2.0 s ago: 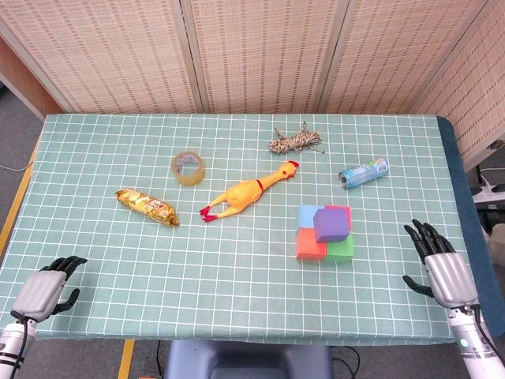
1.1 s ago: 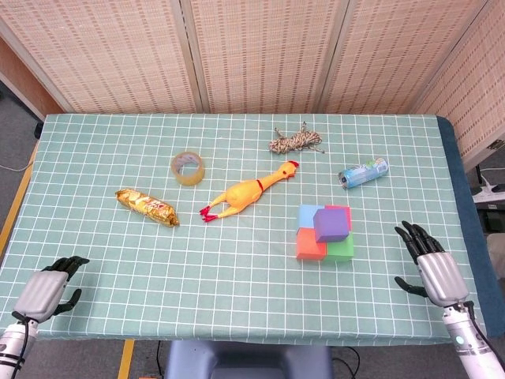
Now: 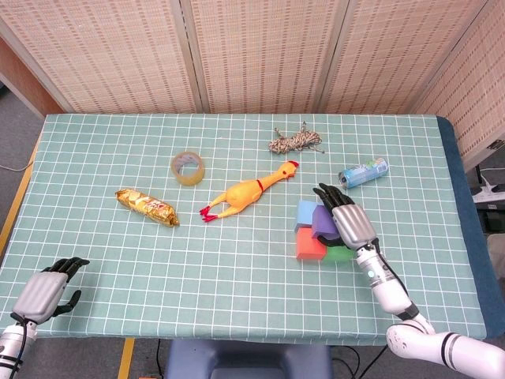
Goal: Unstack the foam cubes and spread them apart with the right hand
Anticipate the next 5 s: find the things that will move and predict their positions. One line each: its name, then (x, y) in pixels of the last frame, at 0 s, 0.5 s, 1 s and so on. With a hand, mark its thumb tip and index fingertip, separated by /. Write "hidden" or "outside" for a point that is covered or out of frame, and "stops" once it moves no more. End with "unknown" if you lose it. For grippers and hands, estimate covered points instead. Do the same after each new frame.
purple foam cube: (328, 223) (330, 223) (382, 240) (411, 261) (414, 267) stops
orange foam cube: (311, 244) (310, 243) (310, 243) (310, 243) (310, 243) (310, 243) (310, 243) (307, 243) (304, 242) stops
pink foam cube: hidden hidden (339, 223) (339, 223) (339, 223) (339, 223) (338, 222) (333, 221) (327, 220) (321, 219) (320, 219)
light blue foam cube: (309, 217) (309, 214) (309, 214) (309, 214) (309, 214) (309, 214) (308, 214) (306, 213) (302, 209) (299, 206) (298, 206)
right hand: (318, 237)/(314, 189) (318, 233)/(318, 208) (367, 249)/(368, 225) (399, 274)/(390, 235) (407, 278)/(396, 235) (390, 249)/(384, 233) (376, 243)/(371, 232) (357, 252)/(349, 230) (348, 261)/(339, 231) (344, 266)/(332, 231) (347, 273)/(331, 230)

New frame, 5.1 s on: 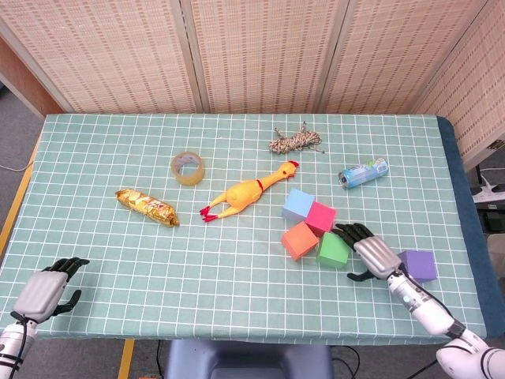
green foam cube: (333, 250) (332, 251) (331, 253) (337, 256) (347, 287) (350, 297) stops
orange foam cube: (300, 241) (299, 241) (297, 241) (297, 241) (297, 241) (297, 241) (297, 241) (297, 241) (294, 243) (285, 257) (279, 281)
right hand: (348, 275)/(331, 230) (343, 275)/(330, 230) (331, 270)/(323, 228) (335, 273)/(327, 241) (350, 305)/(334, 269) (354, 309)/(329, 265) (326, 283)/(301, 239) (301, 259)/(275, 221) (294, 261)/(269, 228) (285, 271)/(268, 244) (280, 296)/(259, 268)

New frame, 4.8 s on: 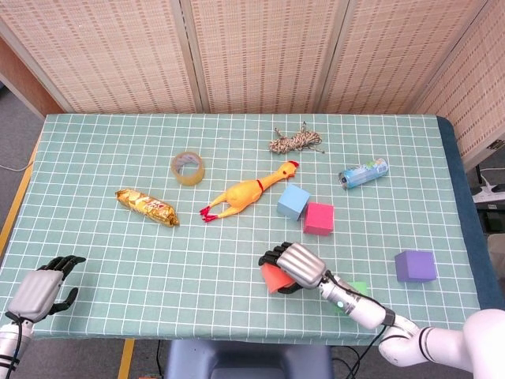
orange foam cube: (278, 276) (282, 290) (278, 283) (286, 281) (289, 280) stops
pink foam cube: (319, 219) (319, 219) (319, 219) (319, 219) (319, 219) (318, 219) (318, 220) (313, 225) (309, 239) (316, 249) (321, 246)
right hand: (279, 290)/(260, 264) (283, 305)/(258, 276) (284, 294)/(257, 252) (300, 256)/(284, 213) (317, 237)/(308, 194) (323, 235)/(317, 191) (321, 236)/(315, 198) (315, 241)/(309, 209) (312, 255)/(304, 222) (320, 265)/(309, 232) (326, 263)/(313, 228)

